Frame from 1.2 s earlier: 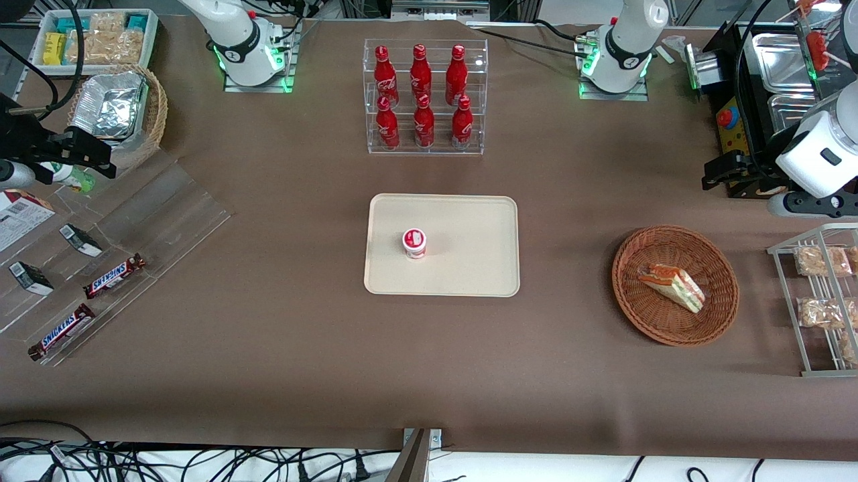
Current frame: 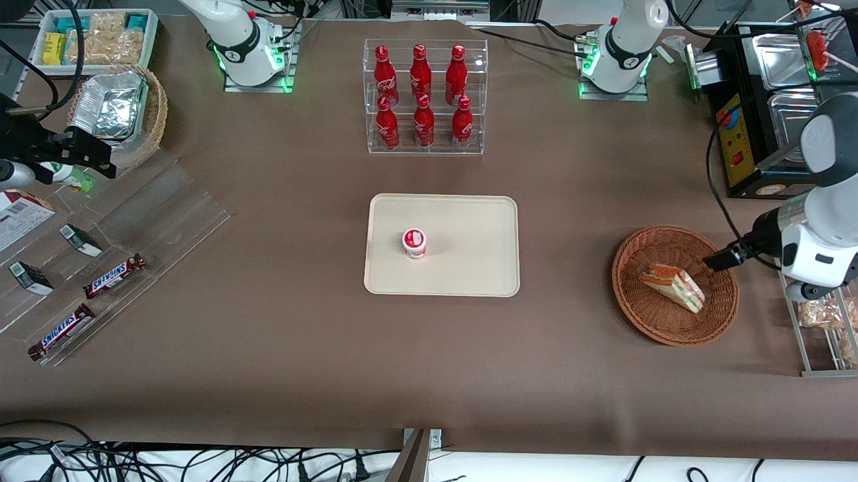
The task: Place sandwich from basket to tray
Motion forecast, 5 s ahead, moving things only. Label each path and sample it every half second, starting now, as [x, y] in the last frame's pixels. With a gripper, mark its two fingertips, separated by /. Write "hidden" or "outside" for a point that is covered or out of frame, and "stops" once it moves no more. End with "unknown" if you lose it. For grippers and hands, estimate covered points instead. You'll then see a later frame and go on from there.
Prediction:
wrapped triangular sandwich: [673, 285] [673, 285] [673, 285] [673, 285] [673, 286] [676, 286] [654, 272] [609, 251] [564, 234] [518, 234] [492, 235]
gripper: [708, 261]/[747, 240] [694, 288]/[718, 260] [678, 299]/[693, 268] [670, 302]/[684, 271] [667, 298]/[676, 279] [679, 292]/[685, 282] [653, 272]/[660, 267] [614, 249]/[623, 247] [558, 221]/[567, 222] [509, 225]/[518, 225] [486, 229]/[494, 229]

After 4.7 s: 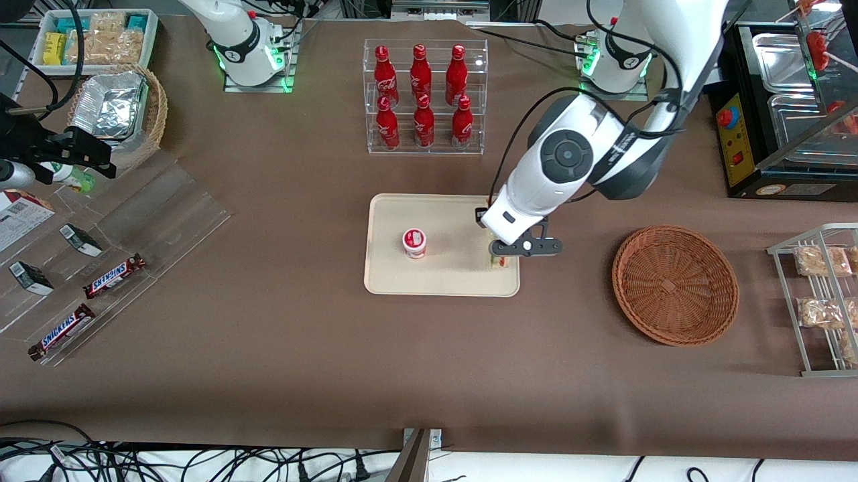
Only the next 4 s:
wrapped triangular sandwich: [499, 234] [487, 236] [480, 237] stops
gripper: [492, 228]/[500, 227] [480, 230]/[488, 230] [476, 231]/[483, 231] [469, 230]/[487, 229] [464, 238]/[500, 235] [524, 258]/[565, 246] [585, 257]/[628, 242] [637, 231]/[685, 222] [688, 183]/[742, 182]

